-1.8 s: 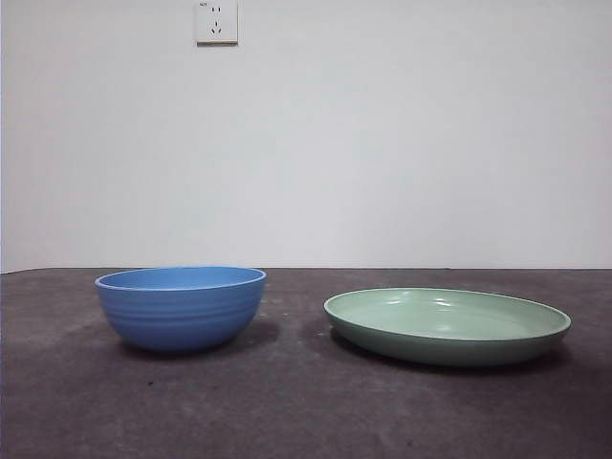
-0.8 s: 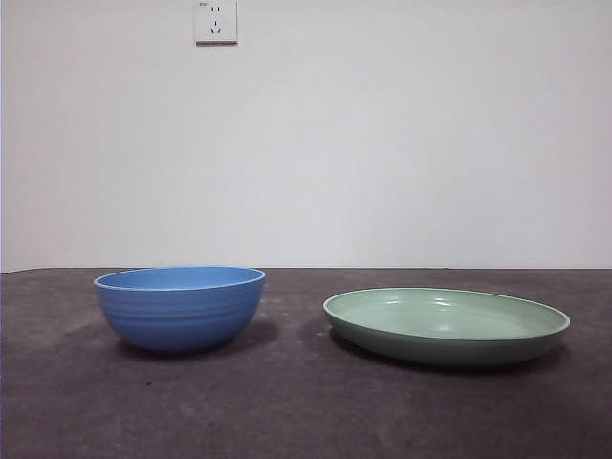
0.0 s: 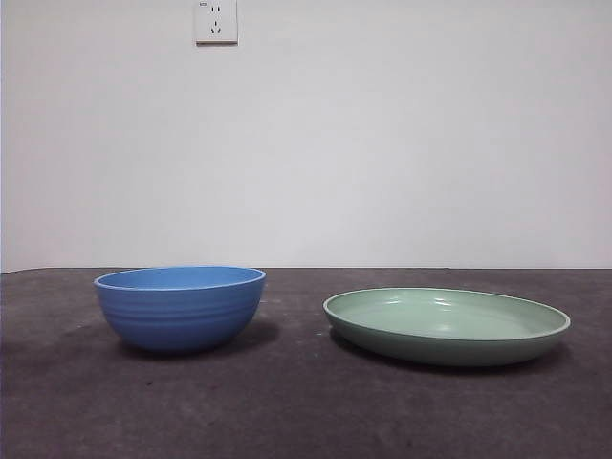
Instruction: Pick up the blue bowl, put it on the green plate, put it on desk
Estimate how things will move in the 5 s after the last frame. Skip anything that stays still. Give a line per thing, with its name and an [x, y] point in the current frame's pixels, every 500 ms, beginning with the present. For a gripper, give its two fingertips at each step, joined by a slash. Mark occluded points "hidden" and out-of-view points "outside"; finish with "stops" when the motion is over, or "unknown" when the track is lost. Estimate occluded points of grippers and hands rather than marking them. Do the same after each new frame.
blue bowl: [180, 309] [180, 309] [180, 309] [180, 309] [180, 309] [180, 309] [180, 309] [180, 309] [180, 306] [291, 237] [396, 237]
left gripper: outside outside outside outside [6, 74]/[49, 18] [46, 145]/[110, 110] [78, 241]/[143, 229] [98, 299]/[136, 294] [111, 289]/[128, 289] [221, 228]/[234, 225] [324, 235]/[335, 231]

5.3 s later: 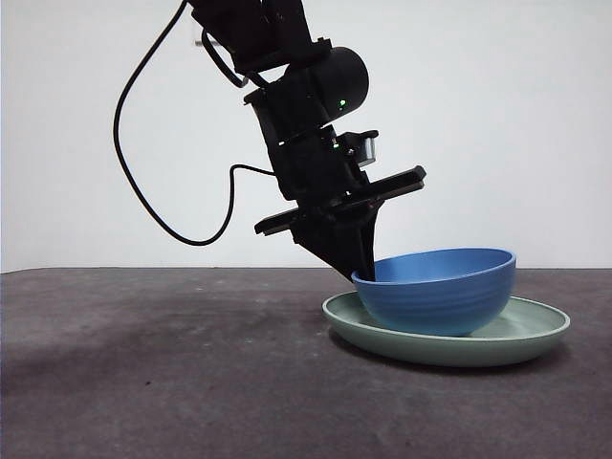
left gripper: [361, 289]/[371, 286] [356, 276]/[384, 271] [317, 120]/[350, 103] [220, 31]/[252, 15] [150, 67]/[179, 27] [138, 94]/[165, 41] stops
right gripper: outside outside outside outside outside outside [610, 114]/[610, 145] [577, 192]/[610, 218] [543, 269]/[601, 291] [530, 312]/[574, 327] [528, 310]/[558, 316]

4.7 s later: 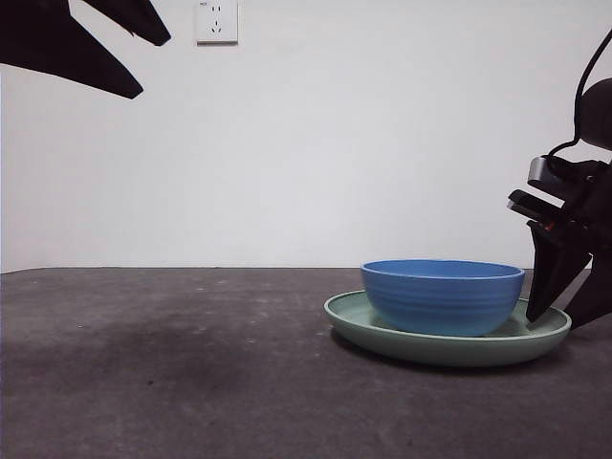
blue bowl: [443, 298] [436, 282] [429, 263] [379, 229] [317, 240] [292, 270] [287, 294] stops
green plate: [447, 327] [441, 311] [435, 293] [381, 258] [316, 270] [290, 300] [285, 323] stops
right gripper: [530, 320]/[564, 329] [526, 301]/[553, 305] [521, 280]/[541, 279] [472, 249]/[491, 248] [413, 260]/[429, 260] [389, 290]/[403, 290] [381, 310]/[398, 313] [374, 303]/[407, 317] [387, 235]/[427, 257] [427, 107]/[467, 139] [486, 25]/[524, 73]

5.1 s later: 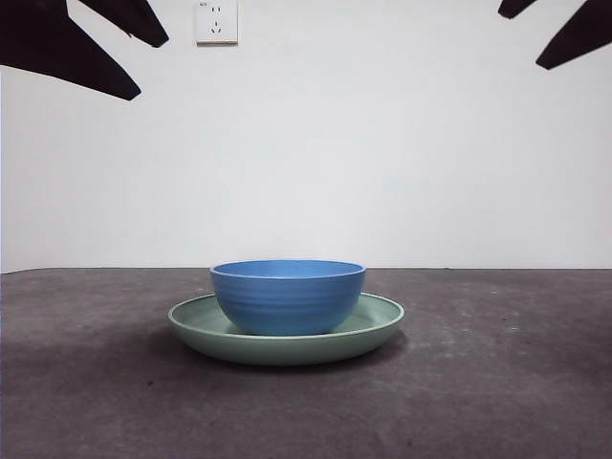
left gripper: [136, 96]/[164, 43] [136, 95]/[163, 44] [145, 76]/[153, 65] [144, 70]/[152, 60] [139, 45]/[145, 35] outside outside outside outside outside outside
right gripper: [503, 14]/[540, 65] [503, 13]/[539, 63] [518, 33]/[527, 43] stops

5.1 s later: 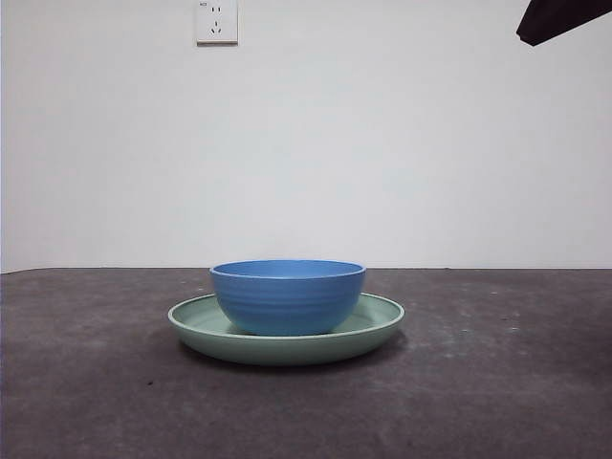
right gripper: [518, 33]/[527, 43] [535, 11]/[543, 21] outside outside outside outside outside outside outside outside outside

